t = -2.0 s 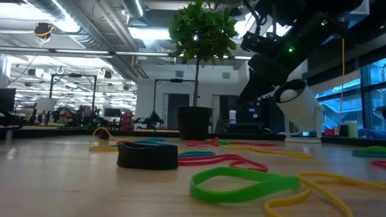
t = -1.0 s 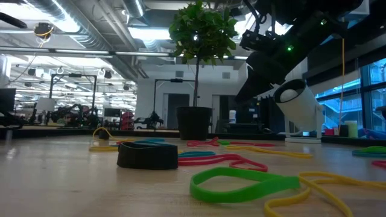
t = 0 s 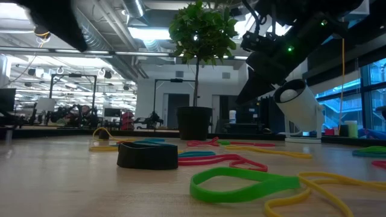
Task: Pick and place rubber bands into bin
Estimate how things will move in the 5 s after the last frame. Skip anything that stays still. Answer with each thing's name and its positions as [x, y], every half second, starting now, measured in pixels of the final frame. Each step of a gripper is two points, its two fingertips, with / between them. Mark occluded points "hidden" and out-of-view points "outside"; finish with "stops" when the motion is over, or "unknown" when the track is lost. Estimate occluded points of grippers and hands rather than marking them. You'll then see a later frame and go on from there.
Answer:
long red rubber band: [252, 145] [252, 145] [252, 145] [252, 145] [252, 145] [239, 119] [231, 99] [209, 90] [197, 85] [199, 77] [188, 74]
robot's left gripper: [89, 54]/[89, 54] [173, 81]/[173, 81] [179, 105]/[179, 105] [179, 96]/[179, 96] [175, 95]/[175, 95] [178, 95]/[178, 95] [196, 59]/[196, 55] [198, 51]/[198, 45] [197, 53]/[198, 46] [199, 42]/[198, 35] [197, 37]/[197, 37]
robot's right gripper: [237, 106]/[240, 105] [263, 125]/[266, 122] [277, 138]/[280, 136] [267, 140]/[271, 139] [268, 150]/[269, 149] [237, 93]/[237, 93] [223, 66]/[223, 66] [200, 50]/[200, 50] [191, 33]/[191, 33] [181, 32]/[181, 33] [180, 29]/[181, 30]

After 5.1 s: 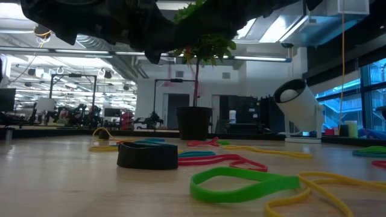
long red rubber band: [186, 74] [160, 64] [81, 38] hidden hidden hidden hidden hidden hidden hidden hidden
robot's left gripper: [197, 40]/[197, 40] [162, 27]/[162, 27] outside outside outside outside outside [92, 73]/[95, 71] [108, 97]/[111, 98] [110, 115]/[113, 116] [129, 134]/[132, 134]
robot's right gripper: [180, 30]/[181, 32] [203, 50]/[203, 54] [225, 82]/[227, 81] [237, 107]/[238, 107] [281, 94]/[281, 95] [285, 72]/[284, 73] [288, 72]/[287, 72] [290, 72]/[290, 72] [295, 87]/[295, 87] stops

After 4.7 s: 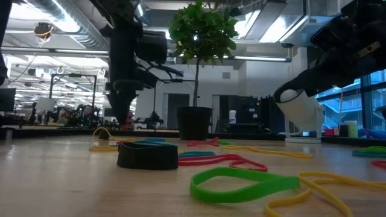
blue rubber band: [152, 143] [152, 143] [152, 143] [152, 143] [152, 143] [146, 143] [136, 141] hidden hidden hidden hidden
robot's left gripper: [120, 121]/[123, 123] [137, 134]/[139, 134] [140, 132]/[142, 134] [141, 146]/[143, 148] [164, 101]/[164, 101] [135, 140]/[136, 142] [137, 142]/[137, 143] [127, 94]/[127, 94] outside outside outside
robot's right gripper: [294, 85]/[293, 85] [293, 84]/[293, 85] [290, 85]/[289, 85] [288, 83]/[287, 83] [286, 80]/[286, 80] [285, 76]/[285, 76] stops

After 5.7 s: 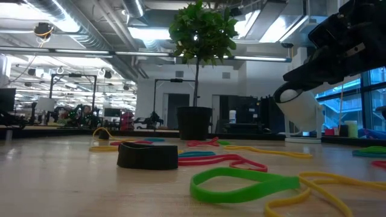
yellow rubber band: [326, 193] [326, 193] [326, 193] [326, 193] [326, 193] [326, 193] [326, 193] [324, 192] [343, 168] [264, 116] [196, 75]
robot's left gripper: outside outside [62, 33]/[62, 29] [150, 91]/[150, 91] [171, 113]/[171, 113] [166, 100]/[166, 100] [156, 90]/[156, 90] [155, 90]/[155, 90] [151, 86]/[151, 86] [168, 56]/[167, 52] [181, 31]/[182, 13]
robot's right gripper: [285, 79]/[284, 80] [285, 79]/[284, 80] [285, 79]/[284, 80] [298, 86]/[298, 86] [298, 105]/[298, 105] [290, 121]/[290, 121] [309, 143]/[301, 143] [338, 194]/[320, 188] [322, 138]/[322, 138] [257, 65]/[257, 65] [187, 22]/[187, 22]

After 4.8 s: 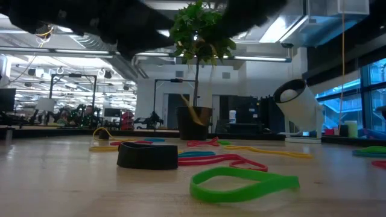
yellow rubber band: [200, 82] [190, 64] [180, 45] [174, 60] [175, 49] hidden hidden hidden hidden hidden hidden
robot's left gripper: [174, 40]/[173, 25] [184, 32]/[187, 16] [185, 37]/[187, 27] [183, 33]/[183, 33] [171, 13]/[171, 13] [148, 12]/[148, 12] outside outside outside outside [29, 84]/[29, 83]
robot's right gripper: [204, 44]/[204, 44] [182, 10]/[182, 10] [178, 2]/[178, 2] [183, 15]/[184, 17] [230, 69]/[230, 69] [297, 86]/[295, 87] [313, 90]/[311, 92] [312, 87]/[310, 89] [311, 84]/[309, 86] stops

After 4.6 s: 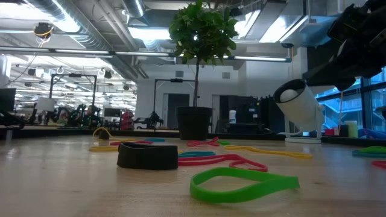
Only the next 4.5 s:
wide black rubber band: [148, 156] [148, 156] [148, 156] [148, 156] [144, 157] [118, 115] [47, 27] hidden hidden hidden
robot's left gripper: outside [57, 80]/[56, 80] [119, 110]/[118, 110] [176, 104]/[169, 103] [162, 150]/[152, 153] [136, 150]/[135, 150] outside outside outside [18, 31]/[13, 20]
robot's right gripper: [311, 83]/[309, 85] [310, 82]/[308, 84] [310, 82]/[308, 84] [310, 82]/[308, 84] [310, 82]/[308, 84] [310, 82]/[308, 84] [310, 83]/[308, 85] [309, 80]/[307, 82] [308, 76]/[306, 79] [311, 65]/[310, 66]

